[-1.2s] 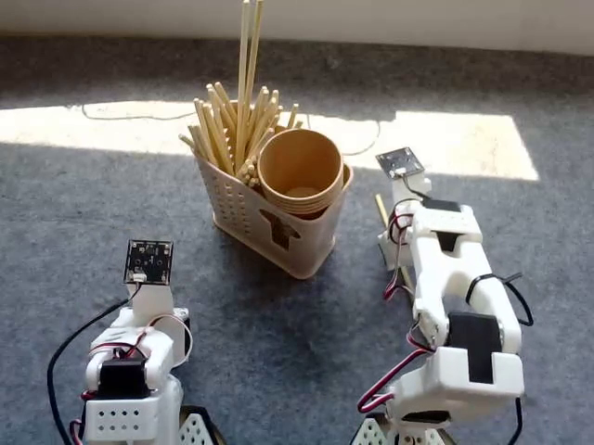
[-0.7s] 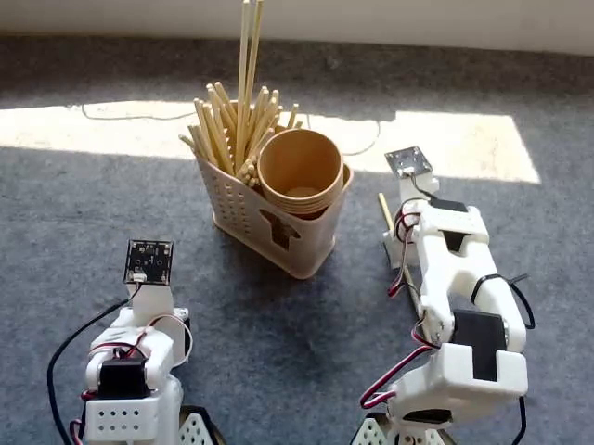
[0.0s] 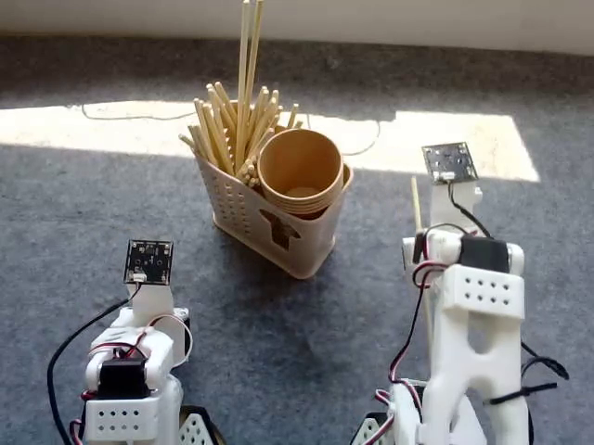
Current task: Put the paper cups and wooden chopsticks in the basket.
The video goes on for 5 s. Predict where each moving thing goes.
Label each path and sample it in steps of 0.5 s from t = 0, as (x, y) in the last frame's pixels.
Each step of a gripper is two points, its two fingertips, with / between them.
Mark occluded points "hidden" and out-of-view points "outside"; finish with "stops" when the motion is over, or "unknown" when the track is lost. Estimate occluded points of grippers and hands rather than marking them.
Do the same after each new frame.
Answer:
wooden chopstick: (423, 266) (440, 237) (459, 197) (444, 161) (428, 124) (396, 98) (360, 73) (325, 49) (283, 45) (241, 46) (214, 58)
right gripper: (418, 251)/(427, 250) (433, 226)/(445, 226) (453, 190)/(466, 194) (435, 155)/(450, 160) (417, 120)/(435, 126) (387, 86)/(404, 91) (353, 53)/(369, 56) (319, 20)/(334, 22) (274, 12)/(289, 13) (228, 10)/(242, 11) (200, 30)/(215, 30)

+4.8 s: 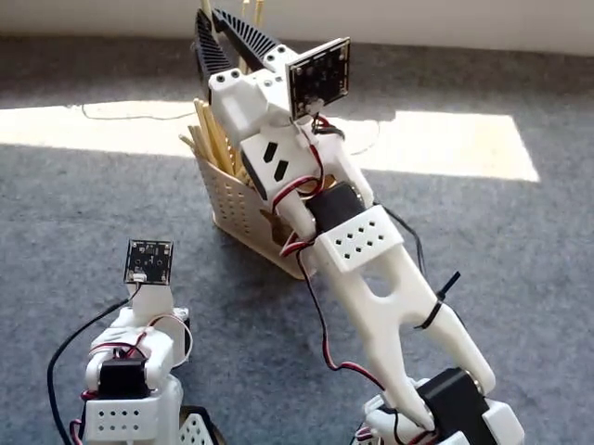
wooden chopstick: (215, 46) (212, 75) (211, 97) (212, 111) (216, 120) (218, 117) (215, 111) stops
right gripper: (200, 9)/(214, 10) (202, 60)/(216, 60) (204, 97)/(217, 96) (205, 112)/(218, 110) (207, 124)/(224, 116) (203, 131)/(224, 114) (234, 152)/(247, 142) (306, 182)/(312, 180) (355, 207)/(360, 206) (381, 232)/(386, 231) (388, 260)/(393, 258)

